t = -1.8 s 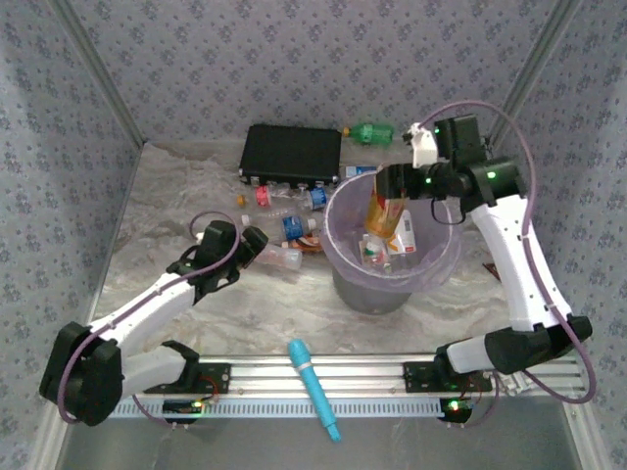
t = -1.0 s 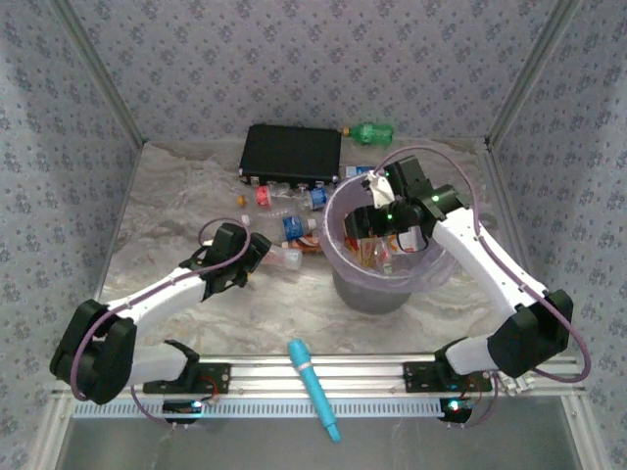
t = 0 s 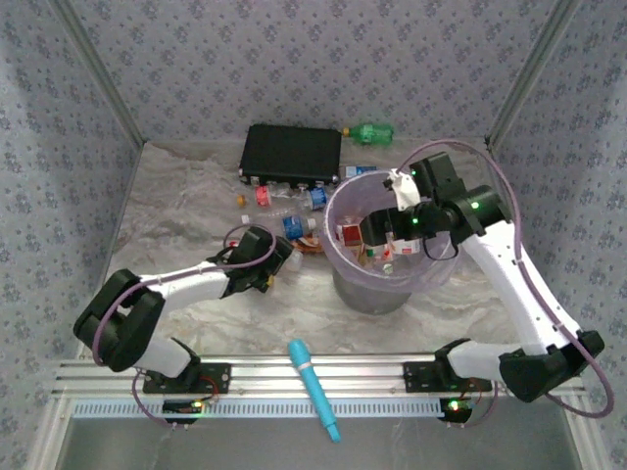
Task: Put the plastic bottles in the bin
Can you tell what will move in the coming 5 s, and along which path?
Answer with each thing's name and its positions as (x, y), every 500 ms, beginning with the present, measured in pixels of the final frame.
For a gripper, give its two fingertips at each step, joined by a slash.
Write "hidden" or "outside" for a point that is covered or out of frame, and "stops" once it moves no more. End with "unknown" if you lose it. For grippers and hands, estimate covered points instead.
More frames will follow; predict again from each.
clear bottle with red cap: (269, 255) (268, 255) (267, 252) (255, 230) (263, 191) (289, 189) (296, 188) (308, 171) (375, 170) (383, 219) (377, 246)
robot's left gripper: (272, 275)/(288, 250) (282, 270)/(294, 250) (284, 268)/(292, 253) (267, 249)/(274, 237) (274, 214)/(285, 211) (297, 216)/(304, 218) (303, 216)/(311, 219) (298, 216)/(314, 222) (301, 225)/(319, 228) (317, 226)/(336, 228) (319, 227)/(338, 228)
robot's right gripper: (365, 233)/(396, 227) (390, 213)/(422, 209) (389, 206)/(420, 203) (381, 201)/(411, 197) (323, 166)/(351, 158) (277, 172)/(299, 167) (280, 166)/(290, 166) (294, 148)/(302, 149) (375, 127)/(385, 127) (374, 193)/(385, 193) (366, 233)/(377, 233)

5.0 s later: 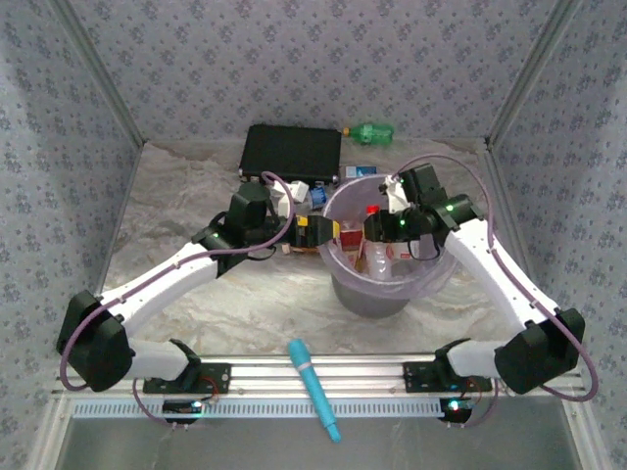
robot's left gripper: (319, 227)/(338, 228) (319, 227)/(338, 228) (318, 227)/(337, 228) (316, 226)/(336, 228) (245, 199)/(273, 193) (230, 191)/(259, 196) (244, 182)/(270, 191) (249, 193)/(272, 201) (254, 197)/(274, 205) (258, 200)/(272, 205) (251, 189)/(265, 194)
robot's right gripper: (366, 232)/(377, 232) (358, 234)/(381, 233) (395, 199)/(420, 201) (409, 197)/(436, 205) (408, 196)/(434, 204) (407, 196)/(433, 203) (408, 200)/(434, 206) (410, 203)/(436, 209) (410, 203)/(436, 209) (411, 202)/(437, 208) (414, 192)/(441, 197)

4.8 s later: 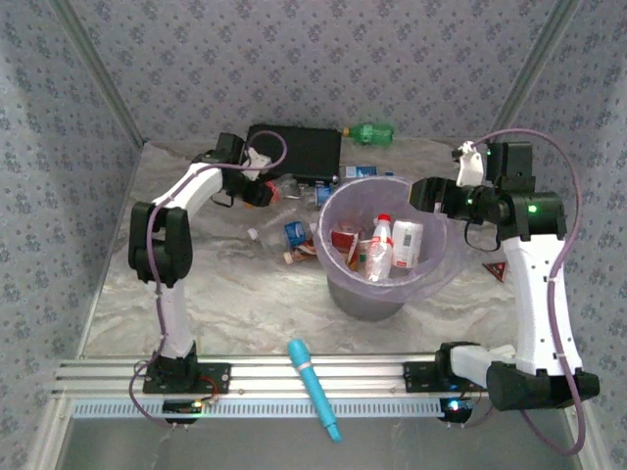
red-label bottle with yellow cap: (272, 191) (267, 176) (262, 162) (274, 166) (284, 170) (303, 159) (326, 166) (343, 205) (360, 245) (359, 251) (354, 249)
robot's left gripper: (255, 194)/(268, 200) (252, 196)/(265, 200) (244, 175)/(257, 178) (263, 184)/(275, 188) (269, 186)/(280, 190) (259, 187)/(284, 195) (245, 212)/(274, 213) (245, 224)/(275, 223) (248, 231)/(277, 231) (250, 234)/(279, 234) (248, 224)/(277, 225)
robot's right gripper: (413, 195)/(440, 200) (414, 191)/(441, 196) (379, 171)/(404, 170) (296, 154)/(325, 149) (281, 159)/(300, 156) (283, 147)/(300, 144) (362, 136)/(381, 133) (378, 200)/(398, 199) (361, 234)/(379, 233) (357, 239)/(375, 239) (364, 227)/(391, 223)

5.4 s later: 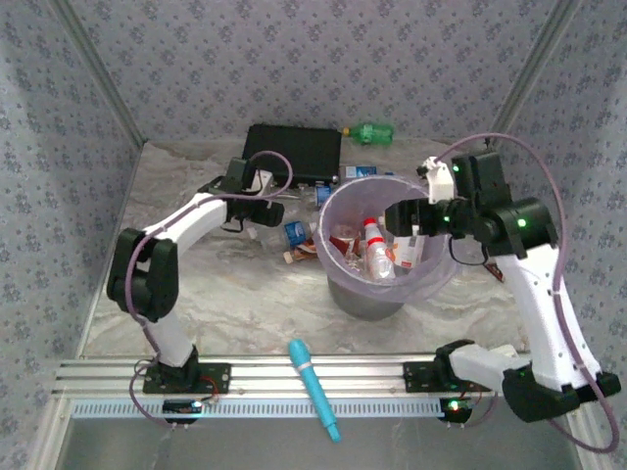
unlabelled clear bottle with white cap: (274, 222) (272, 219) (265, 215) (255, 207) (258, 196) (279, 196) (285, 197) (290, 179) (341, 172) (387, 197) (378, 231)
robot's left gripper: (249, 208)/(277, 215) (257, 208)/(282, 219) (246, 211)/(267, 217) (248, 212)/(262, 215) (247, 180)/(261, 182) (281, 194)/(289, 199) (285, 191)/(292, 197) (278, 186)/(295, 198) (252, 202)/(278, 207) (252, 227)/(282, 228) (255, 234)/(284, 236)
robot's right gripper: (388, 218)/(417, 215) (394, 217)/(423, 216) (396, 214)/(425, 213) (396, 213)/(424, 212) (353, 182)/(378, 176) (292, 165)/(316, 160) (277, 174)/(296, 172) (278, 165)/(292, 164) (349, 125)/(362, 126) (391, 173)/(404, 174) (373, 219)/(387, 219)

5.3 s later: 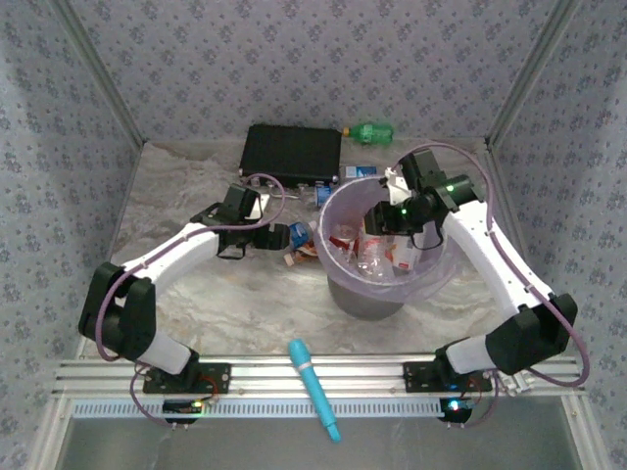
unlabelled clear bottle with white cap: (372, 251) (373, 254) (384, 257) stops
clear bottle with blue label: (290, 238) (290, 238) (291, 238) (291, 238) (288, 235) (283, 230) (275, 217) (269, 194) (281, 183) (292, 174) (303, 165)
robot's left gripper: (255, 236)/(284, 238) (254, 235)/(284, 237) (255, 233)/(285, 236) (264, 236)/(293, 241) (268, 238)/(292, 244) (269, 238)/(287, 242) (260, 225)/(278, 229) (262, 204)/(276, 206) (276, 198)/(287, 201) (276, 199)/(287, 202) (266, 204)/(289, 209)
robot's right gripper: (368, 229)/(382, 229) (359, 233)/(378, 233) (371, 222)/(399, 222) (397, 204)/(426, 206) (397, 205)/(424, 207) (396, 204)/(423, 206) (388, 194)/(414, 195) (321, 172)/(345, 167) (272, 179)/(296, 175) (272, 180)/(289, 178) (286, 163)/(303, 160)

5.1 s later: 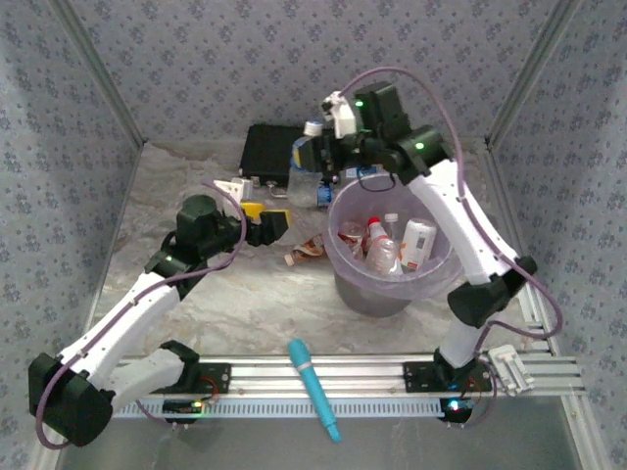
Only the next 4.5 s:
clear bottle with blue label: (306, 164) (358, 183) (375, 201) (370, 218) (385, 228) stops
brown coffee bottle: (308, 250) (308, 250) (308, 250) (308, 250) (308, 250) (308, 250) (308, 249) (294, 231) (280, 214) (265, 197)
robot's left gripper: (264, 208)/(288, 213) (271, 235)/(297, 239) (274, 239)/(300, 245) (277, 238)/(302, 245) (282, 237)/(307, 245) (289, 242)/(312, 253) (301, 243)/(320, 253) (303, 246)/(313, 251) (281, 230)/(291, 233) (263, 213)/(272, 215)
robot's right gripper: (299, 157)/(316, 154) (387, 162)/(407, 162) (364, 196)/(382, 200) (368, 196)/(393, 201) (378, 195)/(394, 197) (388, 196)/(405, 198) (399, 192)/(418, 196) (401, 191)/(421, 196) (386, 188)/(404, 192) (305, 178)/(327, 174)

